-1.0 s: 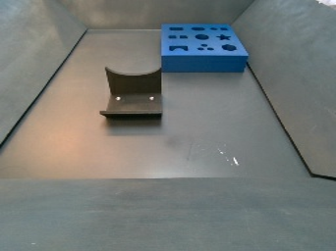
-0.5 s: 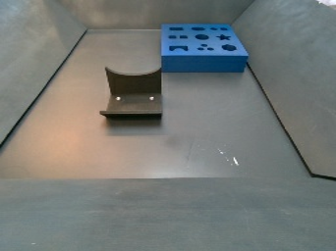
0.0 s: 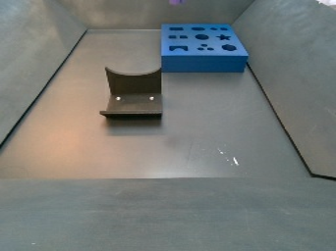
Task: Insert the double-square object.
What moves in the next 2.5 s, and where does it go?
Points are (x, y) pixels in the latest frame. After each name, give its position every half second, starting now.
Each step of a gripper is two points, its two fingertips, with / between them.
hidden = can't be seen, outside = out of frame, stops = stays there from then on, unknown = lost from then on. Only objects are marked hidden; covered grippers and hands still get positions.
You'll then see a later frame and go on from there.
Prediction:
purple double-square peg: (176, 0) (176, 10) (177, 19) (176, 19) (178, 20) (182, 23)
robot gripper: outside outside (186, 17)/(182, 15) (185, 18)/(182, 16) (187, 20)/(185, 18) (190, 23)/(188, 20)

